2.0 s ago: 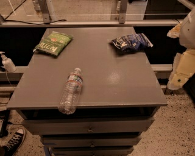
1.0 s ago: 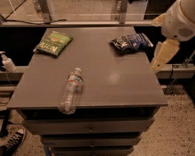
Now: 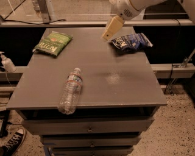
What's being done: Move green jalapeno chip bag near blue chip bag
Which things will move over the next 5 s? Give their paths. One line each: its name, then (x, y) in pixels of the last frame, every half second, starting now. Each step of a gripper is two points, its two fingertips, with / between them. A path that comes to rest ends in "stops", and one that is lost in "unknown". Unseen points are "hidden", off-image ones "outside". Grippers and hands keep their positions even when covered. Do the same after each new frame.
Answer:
robot gripper: (104, 40)/(110, 1) (101, 39)/(109, 1) (86, 39)/(98, 5) (65, 39)/(82, 10) (53, 44)/(70, 19) (48, 51)/(65, 28) (51, 57)/(66, 34) (59, 53)/(68, 39) (65, 46)/(67, 44) (67, 46)/(69, 43) (62, 43)/(64, 40)

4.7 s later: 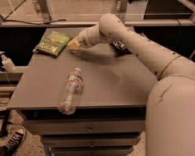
green jalapeno chip bag: (53, 43) (53, 43) (53, 43) (53, 43) (53, 43) (53, 43) (50, 44) (47, 44) (47, 44) (55, 42) (77, 34)
robot gripper: (68, 45)/(69, 43) (59, 42)/(61, 39) (53, 45)/(60, 37) (48, 52)/(62, 34) (46, 57)/(62, 34) (47, 59)/(62, 37) (49, 58)/(61, 39) (50, 56)/(58, 43) (53, 52)/(57, 46) (64, 45)/(65, 42) (88, 33)/(89, 30)

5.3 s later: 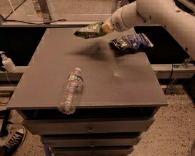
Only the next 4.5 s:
green jalapeno chip bag: (92, 31) (94, 30) (102, 28) (113, 27) (119, 28) (121, 30) (121, 31) (120, 33) stops
robot gripper: (101, 28)/(102, 25) (104, 27)/(105, 24) (111, 24)/(112, 22) (120, 22)/(121, 20) (126, 23)/(127, 20) (128, 24)/(129, 21) (127, 26)/(129, 22) (123, 34)/(132, 18) (123, 39)/(137, 12) (130, 32)/(144, 6)

